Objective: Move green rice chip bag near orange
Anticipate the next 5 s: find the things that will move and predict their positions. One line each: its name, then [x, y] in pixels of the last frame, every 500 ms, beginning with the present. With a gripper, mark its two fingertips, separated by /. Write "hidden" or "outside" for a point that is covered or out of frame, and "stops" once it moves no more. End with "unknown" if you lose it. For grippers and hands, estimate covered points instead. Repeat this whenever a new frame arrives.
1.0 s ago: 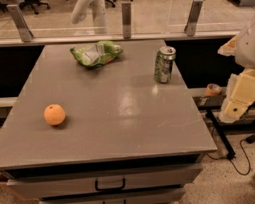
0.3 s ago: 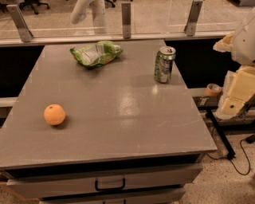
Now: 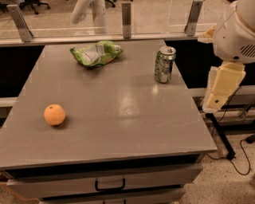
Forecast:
robot gripper with yellow fingers: [208, 109]/[199, 39] [200, 102]/[190, 32] [175, 82]/[162, 10] [152, 74]/[134, 9] [139, 73]/[118, 14] [130, 68]/[111, 11] [114, 57]/[96, 4] [100, 61]/[85, 15] [95, 67]/[84, 27] [92, 63]/[86, 45] [90, 60]/[84, 46]

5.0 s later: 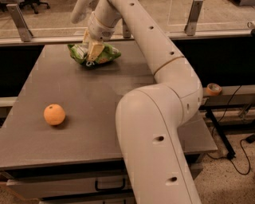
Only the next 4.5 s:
green rice chip bag: [94, 54] [87, 51] [83, 53] [79, 59] [73, 75] [70, 84] [68, 85] [68, 83] [69, 80] [67, 80]
orange fruit: [55, 115] [55, 115] [55, 115] [55, 115] [55, 115] [55, 115] [55, 115] [60, 113] [65, 111] [60, 110]
robot gripper with yellow fingers: [90, 60]/[84, 46] [84, 55]/[78, 42] [78, 57]/[74, 43] [73, 64]/[69, 50] [65, 82]/[63, 65] [63, 95]/[60, 75] [62, 104]/[59, 77] [71, 107]/[69, 69] [80, 109]/[79, 61] [90, 110]/[90, 59]

